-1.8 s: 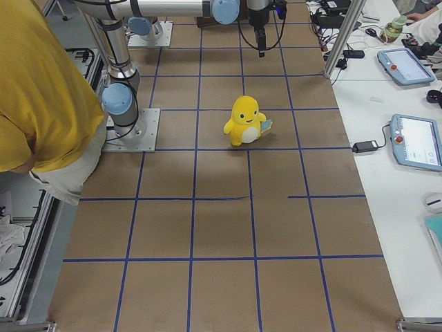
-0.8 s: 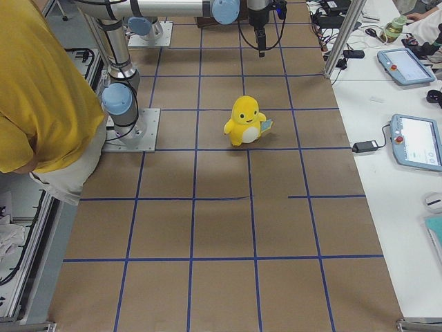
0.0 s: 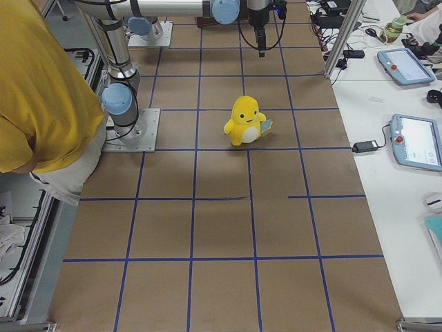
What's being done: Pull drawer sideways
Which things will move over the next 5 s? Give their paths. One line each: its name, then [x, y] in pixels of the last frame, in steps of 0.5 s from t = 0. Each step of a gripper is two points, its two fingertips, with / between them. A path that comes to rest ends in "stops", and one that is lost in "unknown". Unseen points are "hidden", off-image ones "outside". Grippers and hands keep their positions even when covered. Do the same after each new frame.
robot's left gripper: outside outside/[241, 6] outside/[235, 14] outside/[231, 8] outside/[230, 7] outside/[229, 7] outside/[229, 5] outside/[228, 2] outside stops

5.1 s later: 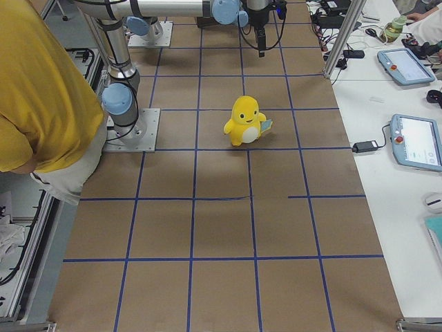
robot's left gripper: outside outside outside outside outside outside/[228, 0] outside/[228, 1] outside/[229, 3] stops

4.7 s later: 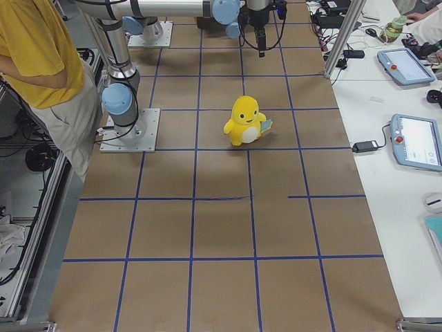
robot's left gripper: [230, 2]/[229, 5] [230, 3]/[229, 6] [230, 3]/[229, 7] [231, 3]/[230, 6] [232, 2]/[231, 6] [231, 3]/[230, 7] [232, 3]/[231, 7] outside/[230, 10] outside/[233, 13] outside/[235, 14] outside

